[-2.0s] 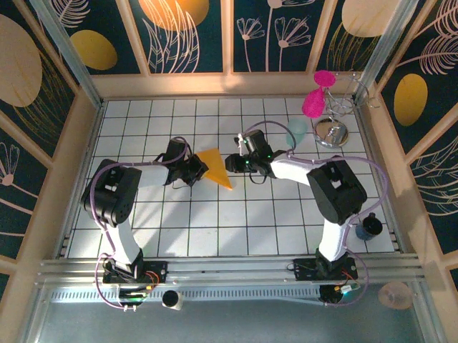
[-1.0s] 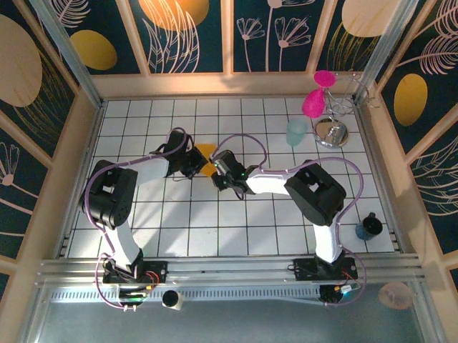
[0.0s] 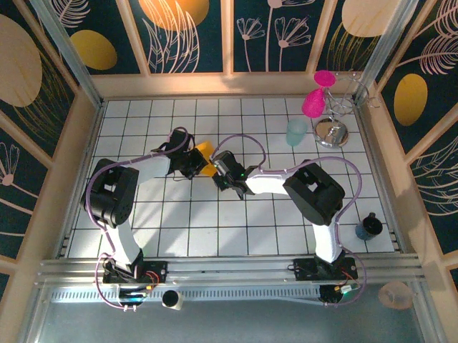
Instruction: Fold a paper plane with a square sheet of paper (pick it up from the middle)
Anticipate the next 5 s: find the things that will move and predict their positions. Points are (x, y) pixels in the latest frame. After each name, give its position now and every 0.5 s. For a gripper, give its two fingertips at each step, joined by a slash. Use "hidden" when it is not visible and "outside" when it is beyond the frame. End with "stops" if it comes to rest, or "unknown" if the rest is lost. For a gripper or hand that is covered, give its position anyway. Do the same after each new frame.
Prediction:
orange folded paper: (209, 164) (209, 166) (208, 167) (208, 169) (209, 169) (208, 168) (207, 168) (207, 168) (211, 167) (215, 166) (220, 164)
robot's left gripper: (205, 166)/(205, 165) (193, 165)/(202, 157) (186, 159)/(194, 152) (196, 171)/(200, 167) (202, 176)/(204, 174) (202, 178)/(205, 176) (202, 178)/(205, 175) (202, 178)/(205, 175) (202, 178)/(205, 175) (192, 173)/(197, 169) (193, 166)/(198, 161)
robot's right gripper: (219, 176)/(222, 174) (219, 179)/(220, 179) (220, 178)/(220, 178) (220, 181)/(220, 181) (221, 181)/(221, 181) (217, 182)/(223, 178) (215, 179)/(221, 175) (216, 181)/(221, 177) (218, 182)/(220, 180) (221, 181)/(221, 181) (232, 171)/(233, 171)

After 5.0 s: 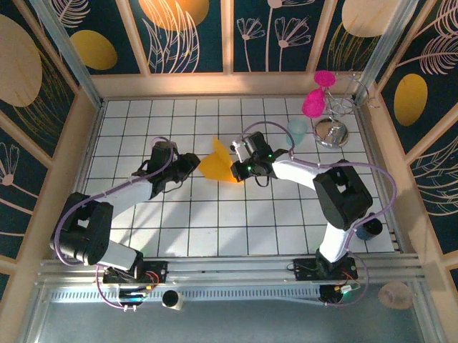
orange folded paper: (220, 164) (219, 173) (214, 176) stops
robot's left gripper: (194, 166)/(198, 161) (203, 172)/(206, 169) (199, 181)/(201, 179) (200, 180)/(203, 178) (205, 180)/(210, 175) stops
robot's right gripper: (233, 171)/(233, 171) (230, 178)/(230, 178) (224, 185)/(224, 185) (221, 189)/(221, 189) (221, 189)/(221, 189) (221, 190)/(221, 190) (221, 187)/(225, 186) (220, 184)/(226, 182) (222, 188)/(225, 187) stops

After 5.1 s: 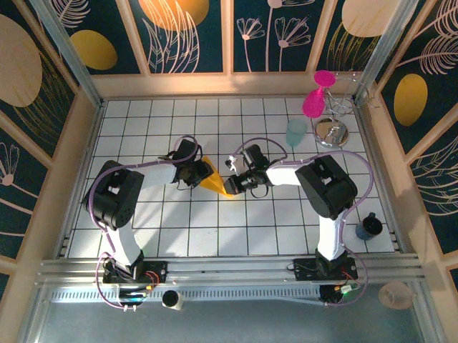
robot's left gripper: (203, 178)/(209, 174) (193, 170)/(201, 165) (207, 174)/(209, 171) (211, 177)/(213, 175) stops
robot's right gripper: (224, 190)/(224, 190) (224, 189)/(224, 189) (224, 190)/(224, 190) (224, 189)/(225, 189) (224, 189)/(225, 189) (224, 189)/(225, 189) (226, 185)/(230, 185) (220, 181)/(221, 181) (222, 189)/(223, 188) stops

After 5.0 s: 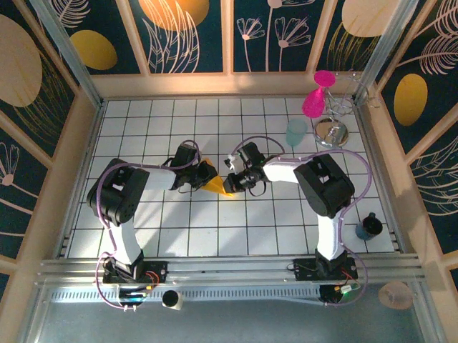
robot's left gripper: (214, 177)/(216, 175) (215, 177)/(217, 176) (215, 177)/(217, 175) (215, 176)/(217, 175) (213, 168)/(214, 167) (217, 177)/(218, 176) (215, 179)/(216, 178) (204, 172)/(205, 171) (187, 160)/(188, 159) (197, 154)/(198, 153) (209, 171)/(210, 171)
robot's right gripper: (224, 191)/(225, 191) (238, 200)/(238, 200) (222, 181)/(222, 181) (220, 186)/(220, 186) (222, 186)/(222, 186) stops

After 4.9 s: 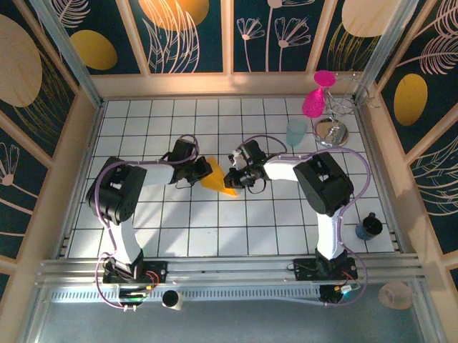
orange folded paper: (214, 176) (214, 175) (214, 175) (214, 175) (213, 175) (212, 174) (213, 174) (211, 170) (210, 156) (209, 141) (210, 135)
robot's left gripper: (210, 171)/(211, 171) (209, 169)/(210, 169) (209, 169)/(210, 169) (209, 169)/(209, 169) (208, 167)/(211, 165) (193, 168)/(201, 160) (194, 170)/(202, 161) (195, 166)/(202, 158) (200, 145)/(206, 137) (209, 143)/(212, 139) (212, 140)/(213, 138)
robot's right gripper: (225, 186)/(225, 186) (217, 172)/(217, 172) (218, 178)/(218, 178) (230, 192)/(230, 192) (234, 187)/(236, 187) (217, 164)/(223, 165) (215, 166)/(219, 166) (216, 164)/(216, 164) (216, 131)/(216, 131) (215, 126)/(215, 126) (215, 127)/(215, 127)

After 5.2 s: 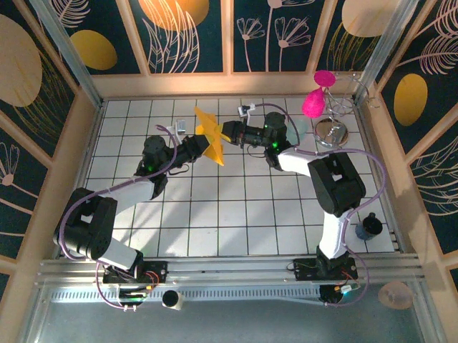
orange folded paper: (210, 135) (208, 136) (184, 136) (181, 142) (193, 153) (198, 156) (198, 158) (204, 161) (213, 164) (221, 167) (223, 169)
robot's left gripper: (212, 140)/(213, 138) (209, 141)/(209, 141) (188, 135)/(189, 134) (188, 155)/(188, 155) (192, 162)/(195, 164) (202, 163)/(211, 164) (211, 162)/(224, 160) (190, 162)/(203, 157) (195, 166)/(207, 162) (214, 174)/(223, 171) (212, 179)/(219, 174)
robot's right gripper: (216, 129)/(216, 130) (236, 120)/(239, 124) (247, 124)/(253, 127) (261, 130)/(268, 134) (262, 133)/(268, 137) (262, 133)/(269, 137) (260, 133)/(268, 139) (251, 137)/(260, 144) (247, 141)/(255, 148) (242, 151)/(250, 159) (239, 161)/(247, 168)

